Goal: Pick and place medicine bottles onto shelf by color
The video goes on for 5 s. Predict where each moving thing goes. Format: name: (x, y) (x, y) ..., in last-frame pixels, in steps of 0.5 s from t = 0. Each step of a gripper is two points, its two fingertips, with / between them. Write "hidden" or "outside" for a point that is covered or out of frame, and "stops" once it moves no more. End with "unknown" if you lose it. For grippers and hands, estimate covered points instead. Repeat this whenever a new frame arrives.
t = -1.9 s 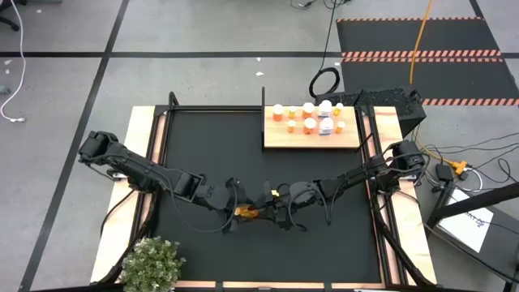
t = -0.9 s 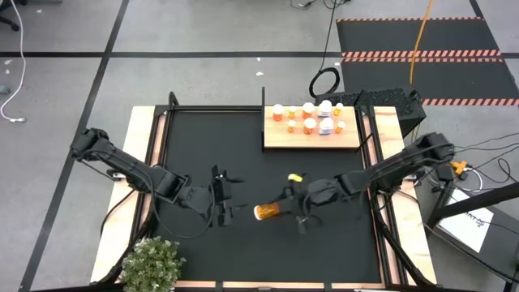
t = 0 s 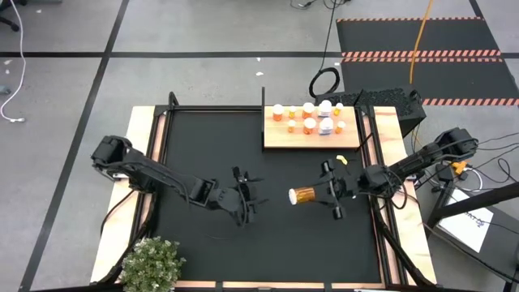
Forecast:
orange pill bottle with white cap: (302, 195) (319, 181) (312, 190) (307, 190) (302, 191) (294, 194) (293, 191) (294, 185) (289, 174) (268, 172) (268, 184)
left gripper: (264, 179)/(268, 200) (288, 176)/(290, 198) (297, 174)/(298, 199) (296, 174)/(296, 199) (294, 174)/(294, 200) (295, 179)/(294, 204) (295, 179)/(294, 200) (296, 177)/(296, 193) (290, 166)/(291, 182) (270, 165)/(269, 181) (269, 176)/(267, 192)
right gripper: (306, 187)/(309, 201) (324, 173)/(326, 188) (316, 180)/(320, 195) (312, 181)/(316, 197) (307, 181)/(311, 197) (299, 184)/(303, 201) (299, 182)/(302, 199) (298, 175)/(303, 194) (305, 165)/(307, 185) (289, 166)/(285, 185) (273, 170)/(274, 190)

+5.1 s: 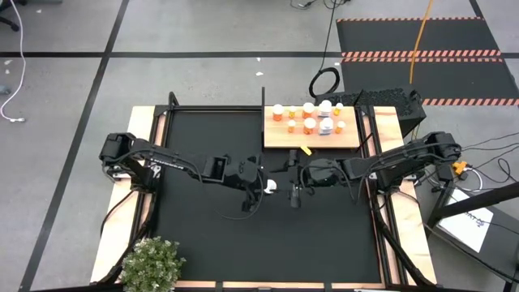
orange pill bottle with white cap: (268, 187) (269, 186) (269, 186) (270, 184) (270, 182) (274, 181) (283, 179) (291, 177) (293, 176) (292, 177) (289, 177)
left gripper: (269, 178)/(267, 195) (269, 178)/(267, 194) (269, 178)/(267, 194) (270, 177)/(268, 193) (270, 174)/(268, 192) (272, 171)/(272, 192) (279, 169)/(280, 192) (288, 168)/(290, 191) (292, 168)/(294, 190) (292, 169)/(294, 187) (289, 170)/(290, 184)
right gripper: (270, 171)/(272, 191) (269, 176)/(272, 195) (269, 177)/(272, 194) (269, 174)/(271, 192) (270, 173)/(271, 190) (273, 171)/(274, 188) (282, 169)/(284, 187) (290, 168)/(293, 184) stops

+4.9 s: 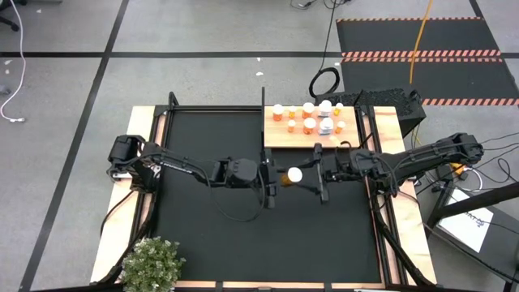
orange pill bottle with white cap: (291, 177) (281, 176) (277, 178) (276, 178) (276, 179) (276, 181) (276, 181) (276, 182) (275, 163) (273, 140) (272, 120)
left gripper: (291, 170)/(292, 184) (279, 170)/(280, 184) (276, 170)/(277, 185) (275, 170)/(276, 185) (275, 172)/(276, 186) (275, 173)/(276, 188) (275, 173)/(276, 189) (274, 173)/(275, 191) (261, 165)/(262, 180) (245, 155)/(247, 166) (232, 148)/(234, 154)
right gripper: (292, 167)/(294, 184) (294, 161)/(292, 180) (286, 165)/(285, 186) (282, 167)/(281, 187) (279, 170)/(278, 188) (279, 172)/(279, 188) (279, 173)/(279, 189) (280, 173)/(281, 189) (277, 155)/(279, 170) (273, 132)/(276, 146) (271, 113)/(275, 127)

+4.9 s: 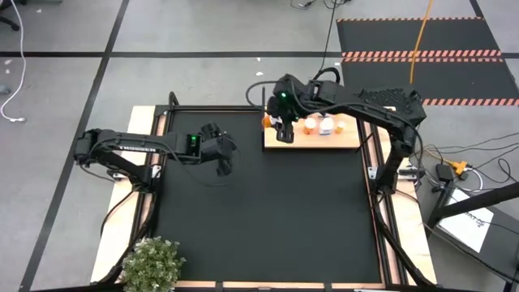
left gripper: (232, 148)/(234, 154) (231, 149)/(233, 155) (230, 149)/(233, 156) (230, 149)/(233, 156) (230, 149)/(233, 156) (230, 149)/(233, 156) (231, 149)/(233, 155) (232, 148)/(234, 156) (238, 139)/(243, 157) (245, 142)/(250, 159) (250, 155)/(252, 163)
right gripper: (270, 114)/(274, 127) (277, 111)/(280, 125) (277, 114)/(280, 128) (276, 117)/(278, 130) (276, 119)/(279, 133) (276, 118)/(279, 134) (276, 115)/(278, 132) (276, 109)/(280, 126) (292, 132)/(296, 145) (319, 153)/(321, 160) (327, 163)/(327, 165)

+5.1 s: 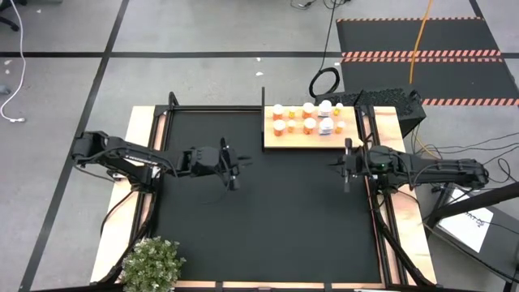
left gripper: (251, 157)/(252, 164) (247, 158)/(248, 162) (242, 162)/(242, 164) (233, 166)/(233, 169) (222, 166)/(222, 169) (217, 170)/(217, 172) (215, 170)/(215, 171) (215, 170)/(215, 171) (214, 173)/(214, 175) (210, 181)/(210, 183) (202, 187)/(202, 189)

